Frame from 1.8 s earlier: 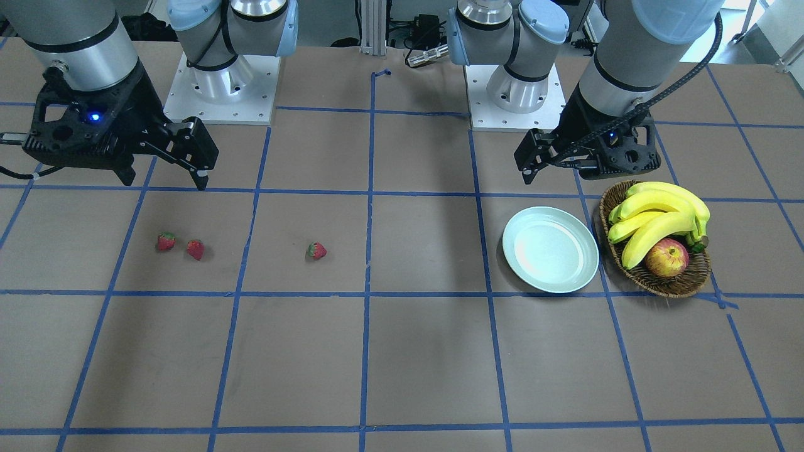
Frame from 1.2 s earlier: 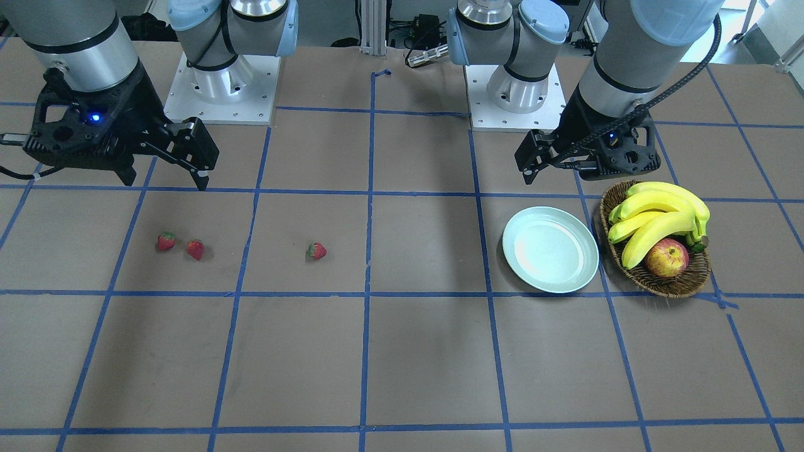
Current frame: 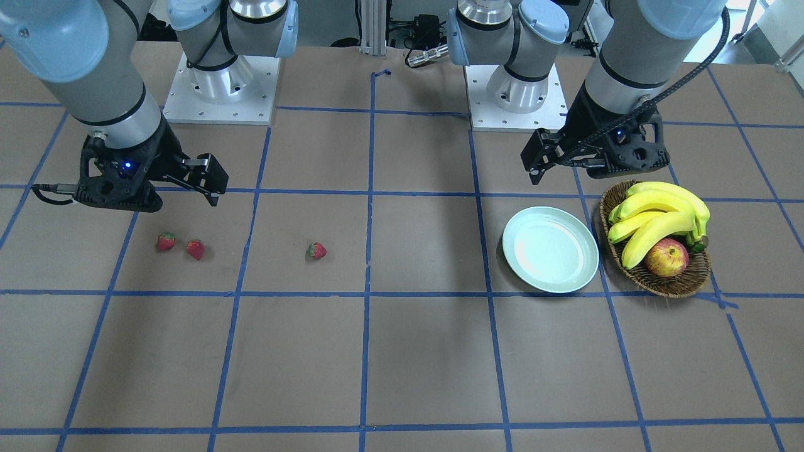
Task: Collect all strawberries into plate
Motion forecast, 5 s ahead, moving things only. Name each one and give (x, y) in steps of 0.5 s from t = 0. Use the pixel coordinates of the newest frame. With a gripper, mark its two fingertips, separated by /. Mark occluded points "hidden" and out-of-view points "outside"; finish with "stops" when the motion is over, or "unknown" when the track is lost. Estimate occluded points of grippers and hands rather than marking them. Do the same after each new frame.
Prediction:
red strawberry: (195, 250) (195, 250) (195, 250) (195, 250) (197, 253) (199, 256) (232, 260) (301, 264) (368, 255) (409, 252) (413, 256)
robot's left gripper: (587, 172)/(533, 181) (590, 172)/(536, 181) (592, 168)/(537, 177) (593, 166)/(539, 175) (599, 167)/(543, 175) stops
robot's right gripper: (213, 200)/(154, 195) (206, 233)/(157, 226) (218, 248)/(177, 242) (219, 250)/(184, 247) (210, 251)/(194, 250) (208, 254)/(192, 253) (229, 260)/(213, 258) (314, 265)/(299, 262) (403, 260)/(388, 257) (424, 250)/(400, 246) (404, 245)/(361, 240)

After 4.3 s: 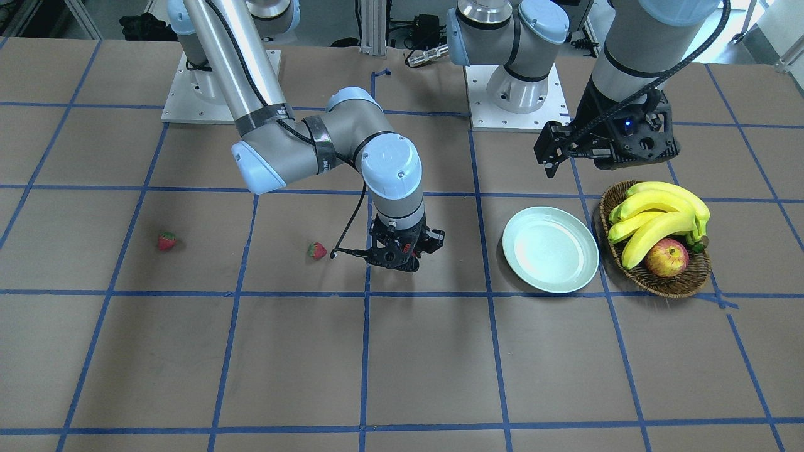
red strawberry: (317, 251) (317, 251) (317, 251) (317, 251) (320, 251) (347, 249) (375, 248) (386, 251) (389, 257) stops
robot's right gripper: (418, 252)/(403, 249) (425, 246)/(390, 242) (353, 247)/(309, 241) (328, 253)/(288, 247) (334, 248)/(310, 245) (354, 246)/(340, 245) (394, 235)/(381, 234) (395, 240)/(356, 237) (294, 257)/(249, 249) (211, 253)/(164, 242) (188, 237)/(151, 228)

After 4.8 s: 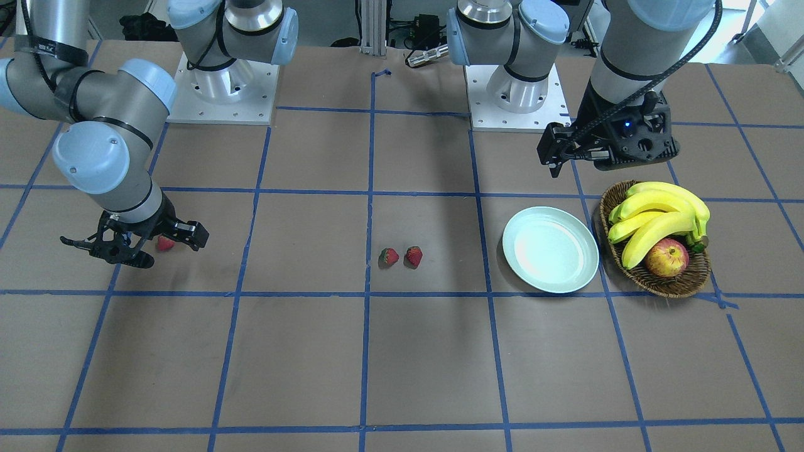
red strawberry: (166, 241) (166, 241) (166, 241) (184, 244) (244, 241) (339, 226) (396, 220) (416, 221) (438, 218) stops
robot's left gripper: (610, 164)/(553, 173) (609, 164)/(553, 173) (607, 163)/(551, 173) (601, 164)/(546, 173) (599, 165)/(545, 174) (598, 165)/(544, 174) (598, 165)/(544, 174) (599, 165)/(544, 174) (600, 165)/(545, 174) (603, 169)/(549, 179) (589, 185)/(537, 194)
robot's right gripper: (192, 240)/(152, 230) (184, 240)/(153, 232) (180, 244)/(157, 238) (183, 243)/(169, 240) (262, 246)/(247, 243) (367, 225)/(353, 223) (411, 215)/(397, 214) (417, 219)/(400, 217) (410, 214)/(374, 210) (347, 206)/(298, 198) (276, 179)/(214, 166)

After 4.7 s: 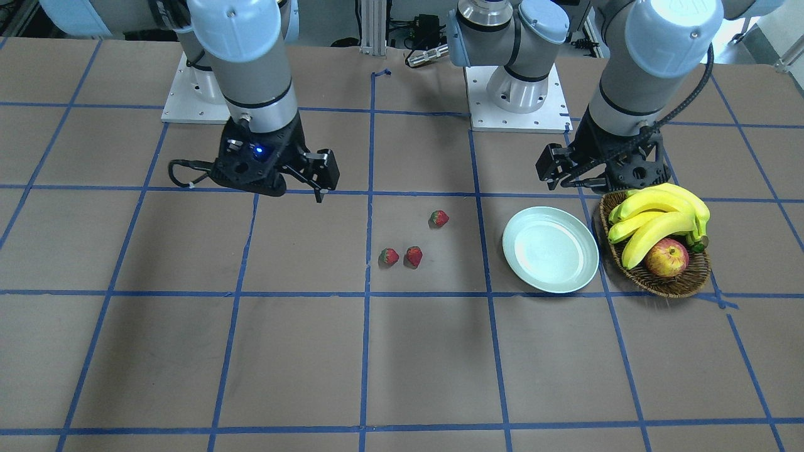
robot's left gripper: (603, 176)/(549, 185) (562, 192)/(510, 200) (509, 207)/(462, 208) (479, 211)/(436, 210) (467, 215)/(427, 212) (458, 218)/(419, 215) (455, 218)/(420, 215) (444, 221)/(428, 220) (457, 235)/(440, 234) (547, 250)/(527, 250) (588, 249)/(570, 250)
robot's right gripper: (317, 195)/(262, 185) (244, 171)/(179, 157) (208, 159)/(139, 151) (205, 150)/(140, 146) (209, 150)/(139, 147) (205, 158)/(133, 154) stops

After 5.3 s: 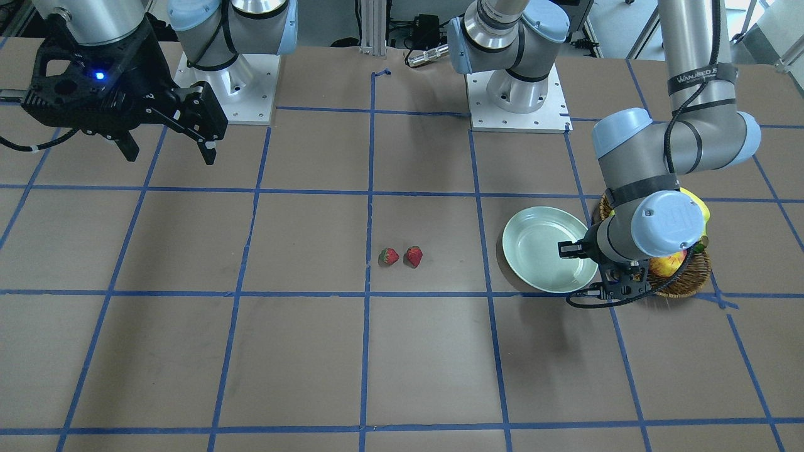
red strawberry: (413, 256) (413, 256) (413, 256) (413, 256) (413, 256) (413, 256) (413, 256) (413, 256) (414, 256) (429, 258) (499, 264)
robot's left gripper: (586, 248)/(568, 250) (596, 250)/(568, 253) (614, 258)/(567, 265) (568, 264)/(521, 269) (488, 264)/(442, 263) (450, 257)/(407, 253) (439, 254)/(404, 252) (434, 253)/(406, 253) (432, 251)/(404, 251) (423, 252)/(409, 251) (460, 265)/(445, 265)

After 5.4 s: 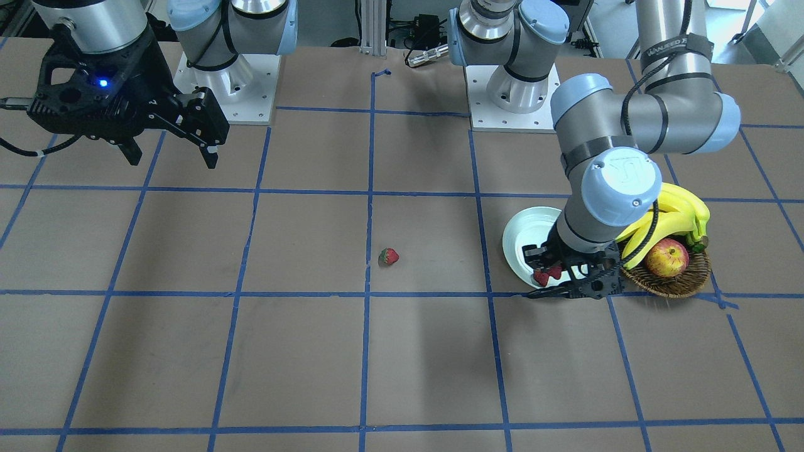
red strawberry: (554, 269) (573, 253) (559, 259) (550, 264) stops
red strawberry: (389, 257) (389, 257) (389, 257) (389, 257) (389, 257) (389, 257) (389, 257) (389, 257) (389, 257) (454, 262) (521, 267)
robot's left gripper: (557, 263)/(540, 265) (578, 242)/(562, 245) (591, 246)/(554, 252) (563, 262)/(515, 266) (465, 266)/(418, 268) (424, 261)/(380, 264) (414, 255)/(375, 262) (403, 254)/(374, 259) (393, 255)/(379, 257) (406, 262)/(390, 264) (514, 266)/(496, 267)

